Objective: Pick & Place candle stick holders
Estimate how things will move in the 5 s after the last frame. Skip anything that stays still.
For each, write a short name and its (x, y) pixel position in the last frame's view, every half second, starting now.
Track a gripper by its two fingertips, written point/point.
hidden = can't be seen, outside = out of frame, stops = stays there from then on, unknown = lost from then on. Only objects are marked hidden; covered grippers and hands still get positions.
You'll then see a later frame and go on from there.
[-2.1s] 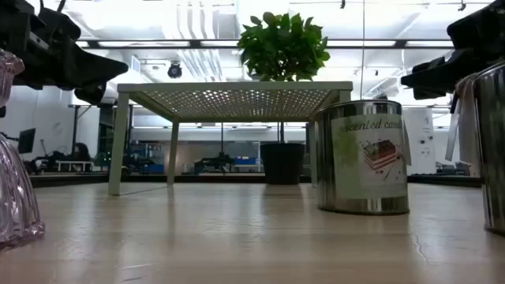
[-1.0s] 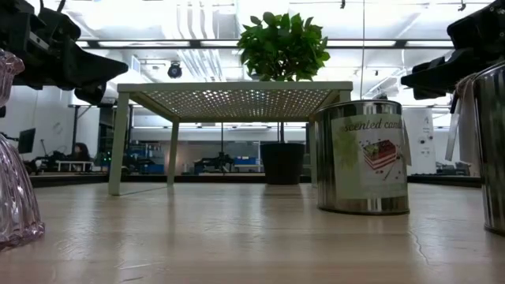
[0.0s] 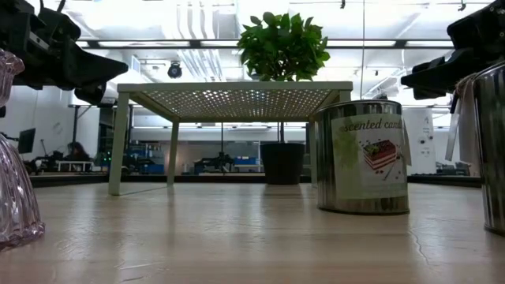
robot's right gripper: (405, 78)/(403, 79) (406, 32)/(403, 35) (426, 9)/(422, 14) outside (368, 8)/(363, 35) (349, 37)/(346, 58) (346, 81)/(346, 92) (344, 95)/(344, 106) (350, 111)/(350, 121) (359, 113)/(354, 121) (361, 118)/(355, 122)

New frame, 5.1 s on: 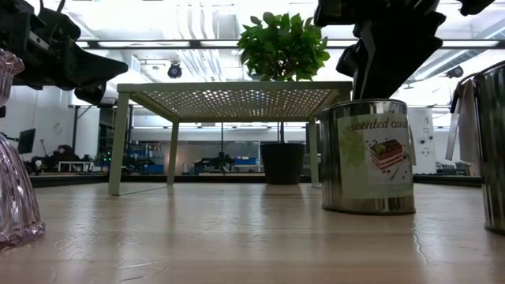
silver candle tin with green cake label: (367, 157) (359, 148) (344, 110) (339, 47) (317, 13) (302, 34) (301, 62) (298, 78) (296, 81) stops
robot's right gripper: (361, 118)/(355, 121) (353, 110)/(352, 111) (336, 65)/(334, 68) (339, 8)/(337, 12) outside (300, 6)/(300, 8) (300, 46)/(301, 47) (294, 64)/(295, 65) (292, 69)/(292, 70) (293, 63)/(295, 68) (289, 48)/(290, 54)

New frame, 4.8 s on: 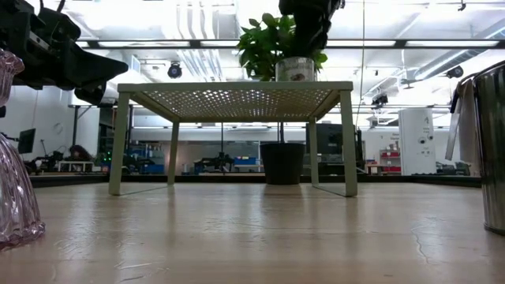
silver candle tin with pale floral label: (499, 150) (499, 150) (499, 150) (499, 150) (499, 150) (499, 150) (499, 150) (499, 150) (497, 146) (492, 136) (487, 126)
robot's right gripper: (290, 55)/(292, 61) (289, 32)/(289, 39) outside/(324, 8) outside outside outside outside outside outside outside outside

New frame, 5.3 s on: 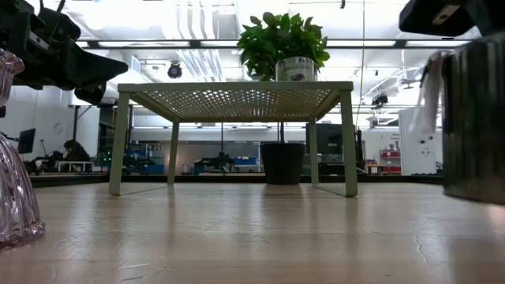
silver candle tin with pale floral label: (484, 120) (411, 68) (338, 16) (312, 39) (305, 55) (303, 57) (300, 59) stops
robot's right gripper: outside (421, 5)/(417, 11) outside (315, 16)/(315, 19) (305, 38)/(305, 40) (298, 38)/(298, 41) (296, 41)/(296, 45) (291, 15)/(292, 26) outside outside outside

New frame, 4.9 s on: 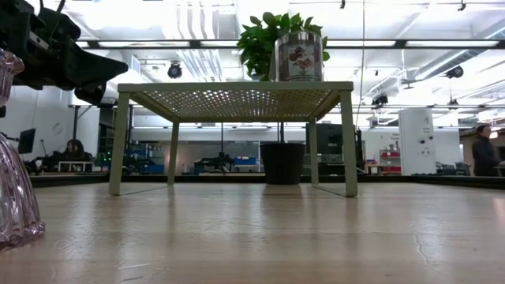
silver candle tin with orange label: hidden hidden hidden hidden hidden hidden hidden hidden (500, 84) (478, 70) (406, 49)

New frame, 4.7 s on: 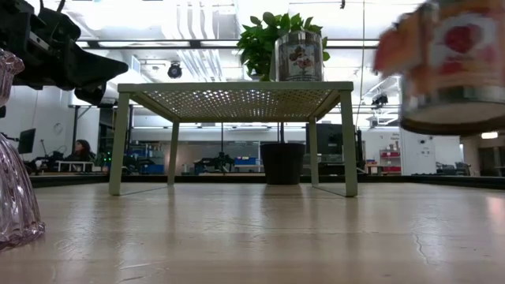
silver candle tin with orange label: (462, 62) (368, 41) (305, 23) (267, 25) (247, 31) (244, 42) (241, 55) (237, 63) (236, 63) (235, 63) (245, 66)
robot's right gripper: outside outside outside outside outside (258, 3)/(258, 3) (244, 36)/(244, 36) (238, 32)/(238, 32) (231, 11)/(231, 11) (201, 24)/(201, 24) (215, 46)/(215, 46)

